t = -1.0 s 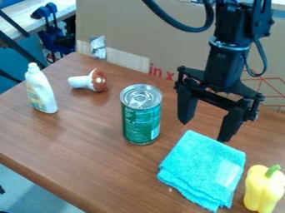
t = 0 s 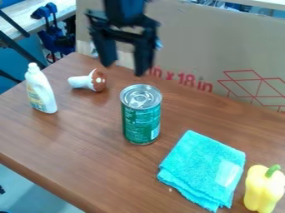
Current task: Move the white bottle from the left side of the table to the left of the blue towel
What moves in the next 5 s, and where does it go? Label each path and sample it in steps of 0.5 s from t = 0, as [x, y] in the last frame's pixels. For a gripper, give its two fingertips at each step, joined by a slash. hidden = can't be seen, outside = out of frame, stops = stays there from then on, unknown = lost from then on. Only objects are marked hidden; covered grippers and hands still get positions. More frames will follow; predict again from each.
white bottle: [41, 90] [41, 90] [41, 90] [41, 90] [41, 90] [41, 90] [41, 90] [41, 90] [44, 89] [57, 88] [92, 122]
black robot gripper: [107, 66]/[139, 75] [78, 61]/[108, 70] [48, 56]/[76, 65] [18, 51]/[45, 61] [9, 59]/[36, 68] [15, 62]/[40, 70] [23, 67]/[43, 73] [26, 70]/[39, 74] [31, 69]/[43, 72] [44, 66]/[56, 69] [80, 96]/[91, 101]

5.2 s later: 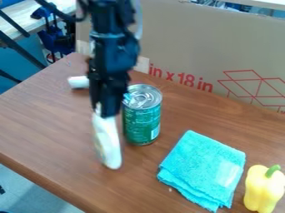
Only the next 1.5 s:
white bottle: [107, 139] [131, 155] [126, 168] [124, 169]
black robot gripper: [96, 111]/[106, 117] [123, 127]/[133, 135] [121, 138]/[131, 148] [115, 141]/[126, 151]

